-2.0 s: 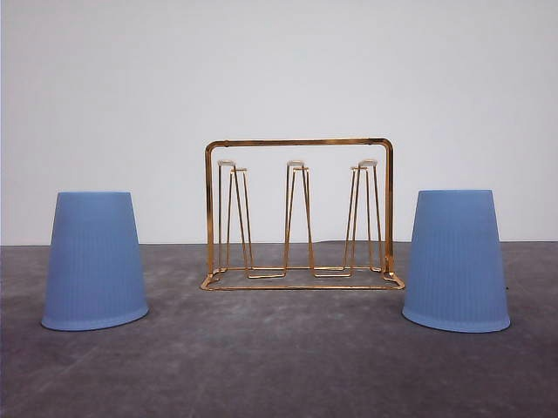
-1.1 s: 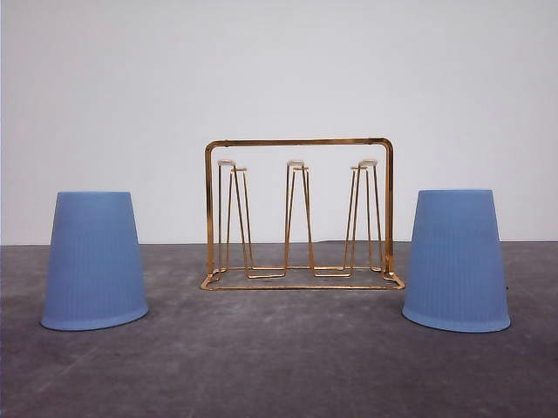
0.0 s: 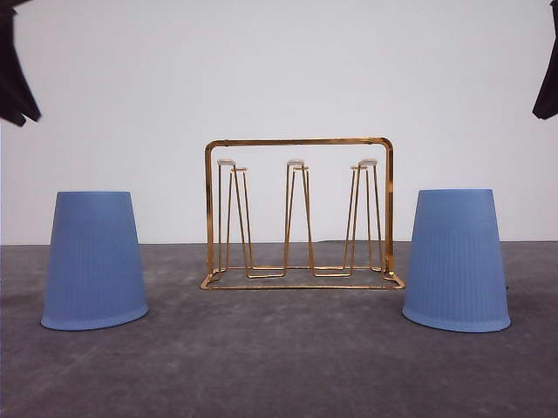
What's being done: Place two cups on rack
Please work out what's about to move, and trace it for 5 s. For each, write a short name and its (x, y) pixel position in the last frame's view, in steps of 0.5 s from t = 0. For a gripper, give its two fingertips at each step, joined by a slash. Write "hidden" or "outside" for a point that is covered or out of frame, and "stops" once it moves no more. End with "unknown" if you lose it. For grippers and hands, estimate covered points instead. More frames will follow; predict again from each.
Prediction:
blue ribbed cup: (95, 260) (95, 260) (95, 260) (139, 174) (186, 81) (214, 142) (222, 199) (222, 206) stops
blue ribbed cup: (456, 260) (456, 260) (456, 260) (456, 260) (456, 260) (456, 260) (456, 260) (456, 260) (456, 260) (459, 257) (416, 111)
robot's left gripper: (27, 124)/(42, 118) (40, 145)/(95, 123) (77, 219)/(133, 205) (105, 251)/(133, 246) (194, 68)/(222, 55) (218, 158)/(247, 152) (220, 192)/(258, 185) (214, 146)/(252, 135) (118, 76)/(159, 63) (16, 126)/(68, 113) (11, 138)/(64, 125)
robot's right gripper: (526, 112)/(531, 113) (503, 113)/outside (506, 115)/outside (506, 116)/outside (510, 119)/outside (511, 120)/outside (504, 116)/outside (444, 114)/(499, 143) (405, 204)/(460, 218) (414, 233)/(444, 241) (378, 76)/(403, 87)

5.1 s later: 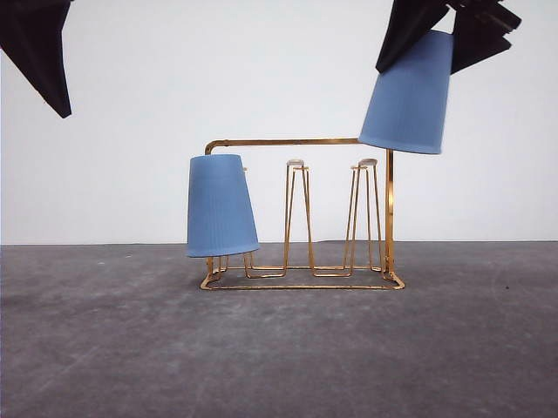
blue ribbed cup: (411, 91) (378, 172) (377, 205) (377, 206) (375, 206) (373, 206) (375, 206) (376, 206) (372, 206) (374, 206) (377, 206)
robot's left gripper: (14, 137)/(67, 124) (22, 132)/(74, 119) (28, 125)/(78, 112) outside/(32, 116) outside/(27, 116) outside outside/(1, 120) outside outside stops
robot's right gripper: (374, 73)/(399, 83) (346, 154)/(370, 160) (329, 191)/(372, 200) (413, 76)/(463, 87) (545, 84)/outside outside outside outside outside outside outside

